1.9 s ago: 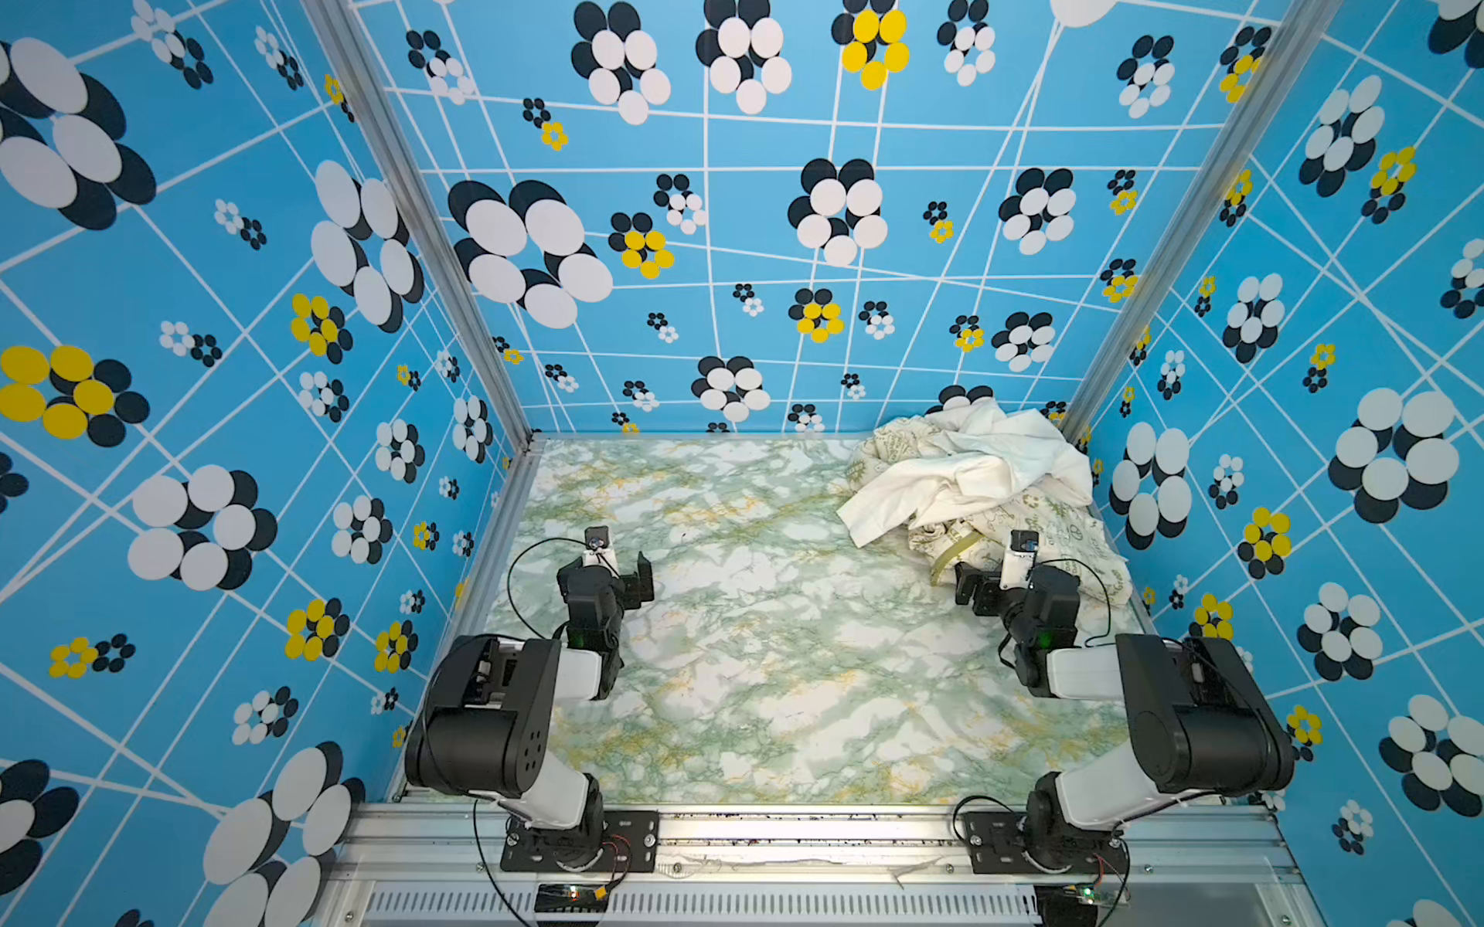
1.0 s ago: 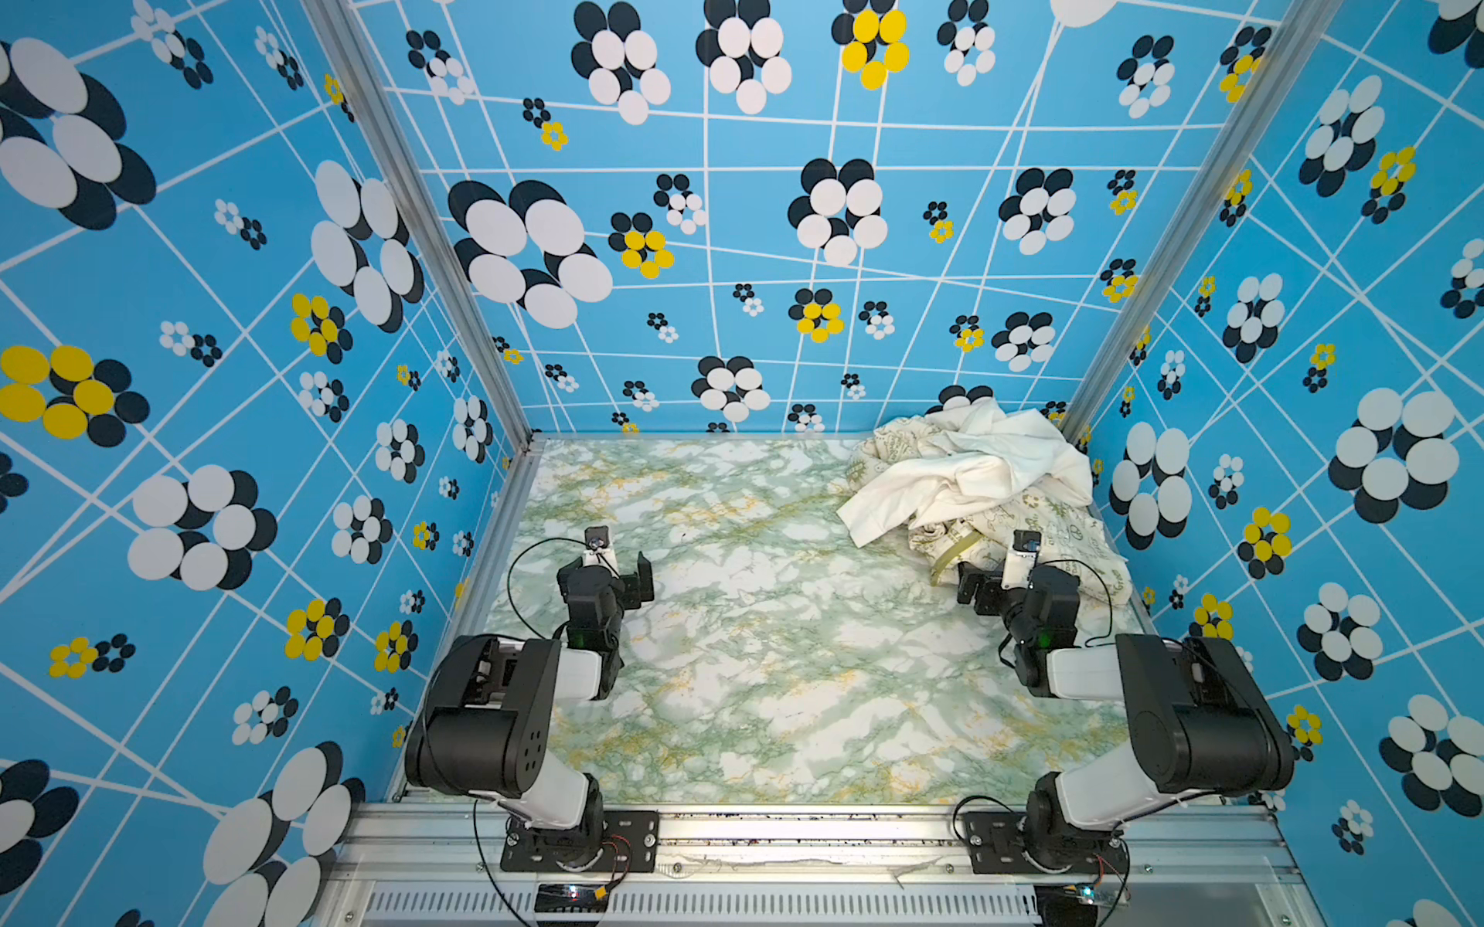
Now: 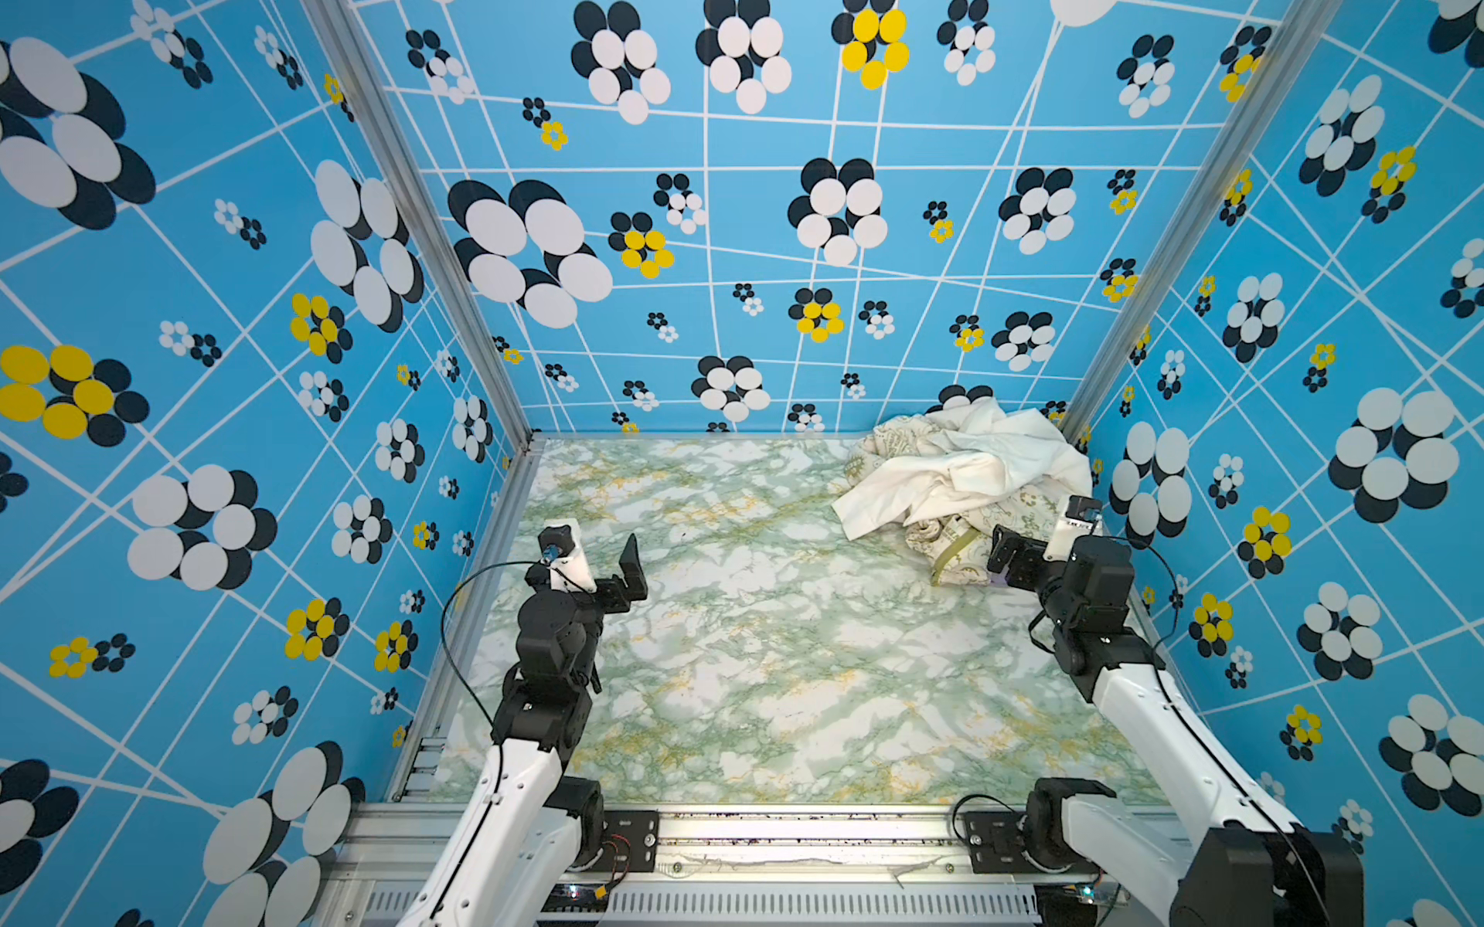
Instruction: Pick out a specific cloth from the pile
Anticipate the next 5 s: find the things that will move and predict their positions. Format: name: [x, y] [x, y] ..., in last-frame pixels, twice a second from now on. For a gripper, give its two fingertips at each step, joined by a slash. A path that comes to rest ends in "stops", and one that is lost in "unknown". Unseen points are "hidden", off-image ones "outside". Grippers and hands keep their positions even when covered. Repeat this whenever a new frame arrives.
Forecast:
purple cloth: hidden [1011, 561] [1011, 561] [1011, 561] [1011, 561] [1011, 561] [1020, 545] [1029, 531] [1037, 518] [1046, 501] [1051, 486]
white cloth: [960, 468] [960, 468] [960, 468] [960, 468] [960, 468] [960, 468] [958, 466] [952, 468] [946, 470] [939, 475] [926, 486]
cream patterned cloth: [992, 514] [992, 514] [992, 514] [992, 514] [992, 514] [992, 514] [983, 505] [972, 507] [961, 509] [954, 514] [951, 525]
left gripper: [573, 535]/[633, 533] [620, 552]/[682, 557] [665, 565]/[723, 582] stops
right gripper: [995, 526]/[1048, 535] [1006, 561]/[1044, 546] [1016, 572]/[1050, 554] [1002, 572]/[1041, 561] [1002, 572]/[1039, 559] [1009, 561]/[1041, 547] [1027, 526]/[1036, 521] [1047, 498]/[1055, 492] [1067, 470]/[1074, 463] [1076, 433]/[1083, 426] [1070, 386]/[1077, 377]

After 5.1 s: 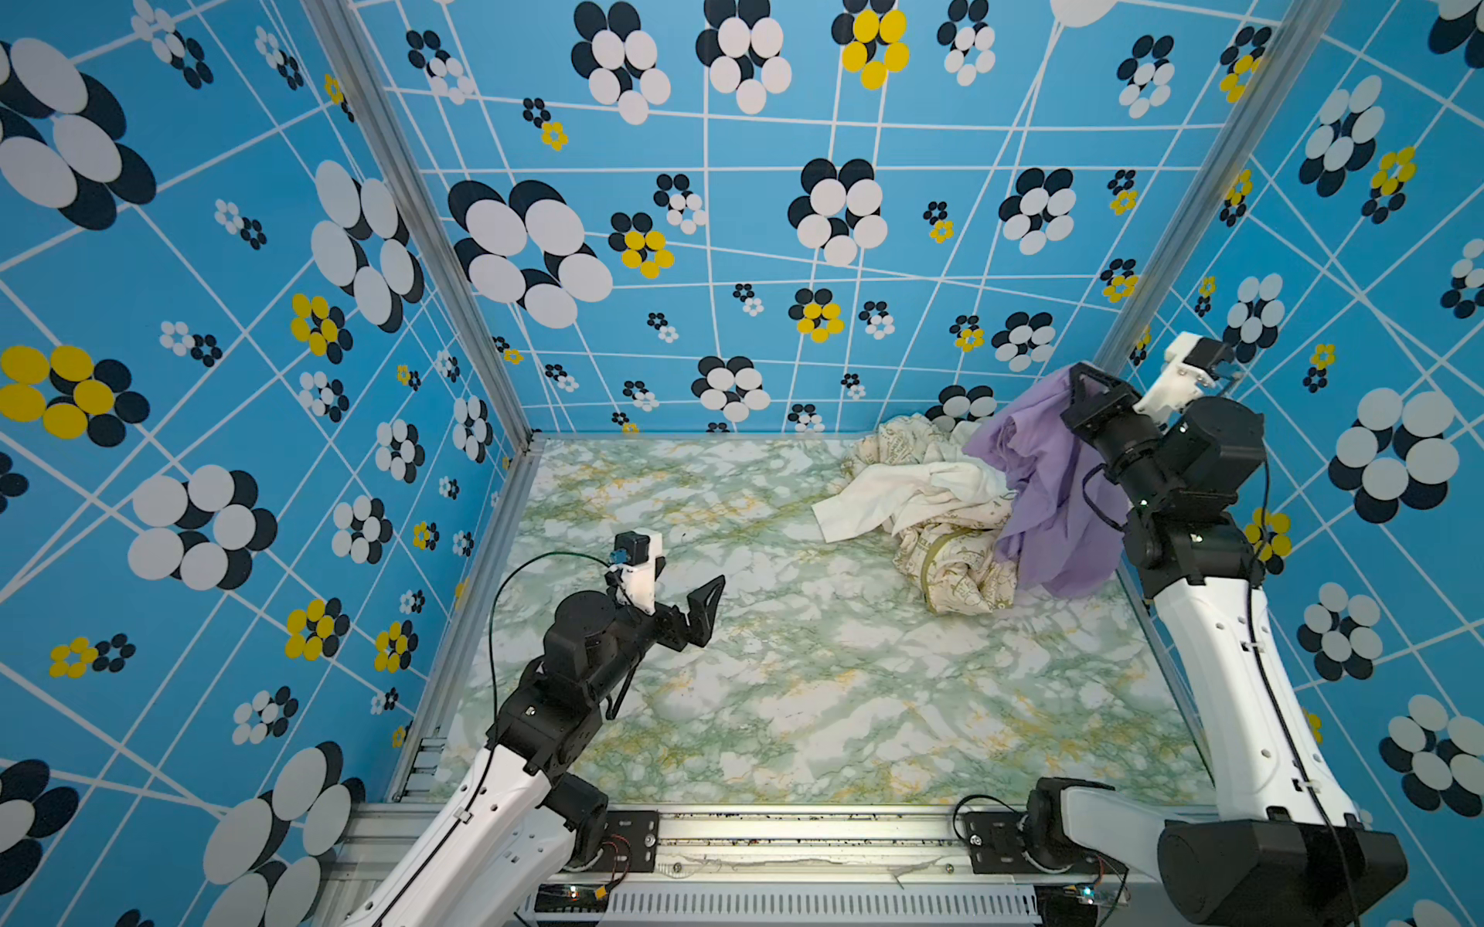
purple cloth: [1053, 482] [969, 547] [958, 552] [958, 552] [958, 549] [964, 539] [978, 500] [896, 480] [764, 541] [763, 603] [763, 603]
white cloth: [923, 489] [951, 489] stops
cream patterned cloth: [951, 528] [974, 535] [974, 535] [974, 535] [976, 537] [981, 539] stops
left gripper: [665, 556]/[726, 575] [663, 556]/[723, 575] [663, 556]/[723, 575] [665, 556]/[723, 575] [664, 559]/[722, 576] [663, 562]/[721, 578] [663, 565]/[721, 584] [663, 565]/[721, 583] [669, 565]/[728, 582] [691, 564]/[746, 580] [709, 563]/[749, 575]
right gripper: [1069, 373]/[1076, 364] [904, 457]/[932, 445] [955, 487]/[976, 475] [981, 556]/[997, 528] [998, 541]/[1011, 520] [1020, 502]/[1031, 488] [1031, 396]/[1039, 385] [908, 378]/[913, 370] [838, 455]/[857, 440] [848, 527]/[895, 499] [859, 524]/[910, 497]

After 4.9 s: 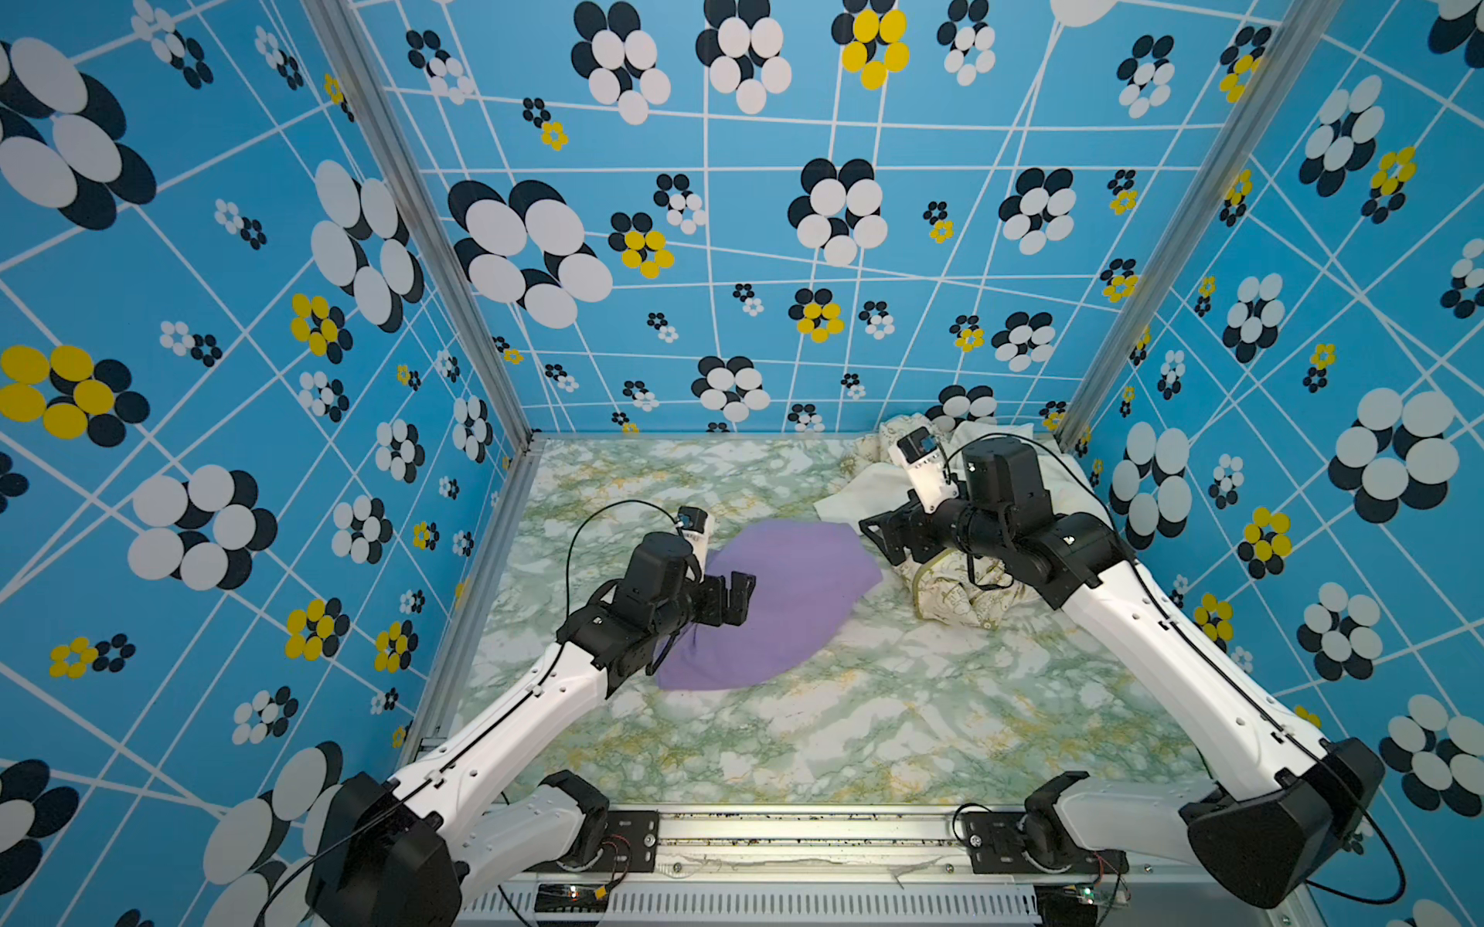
purple cloth: [763, 603] [763, 603] [757, 599] [747, 572] [649, 445] [642, 501] [640, 515] stops
left gripper: [710, 568]/[756, 577] [707, 549]/[730, 570] [711, 539]/[732, 561] [703, 499]/[711, 509] [644, 323]/[651, 330] [668, 503]/[679, 517] [662, 566]/[676, 590] [656, 582]/[668, 610] [608, 537]/[654, 538] [589, 562]/[642, 559] [583, 568]/[631, 566]
right gripper: [858, 524]/[909, 496] [860, 526]/[911, 498] [860, 531]/[911, 503] [860, 533]/[911, 505] [867, 518]/[920, 499] [872, 519]/[925, 503] [872, 523]/[925, 507] [874, 526]/[927, 510] [921, 507]/[978, 504] [967, 542]/[1021, 544] [982, 568]/[1028, 571]

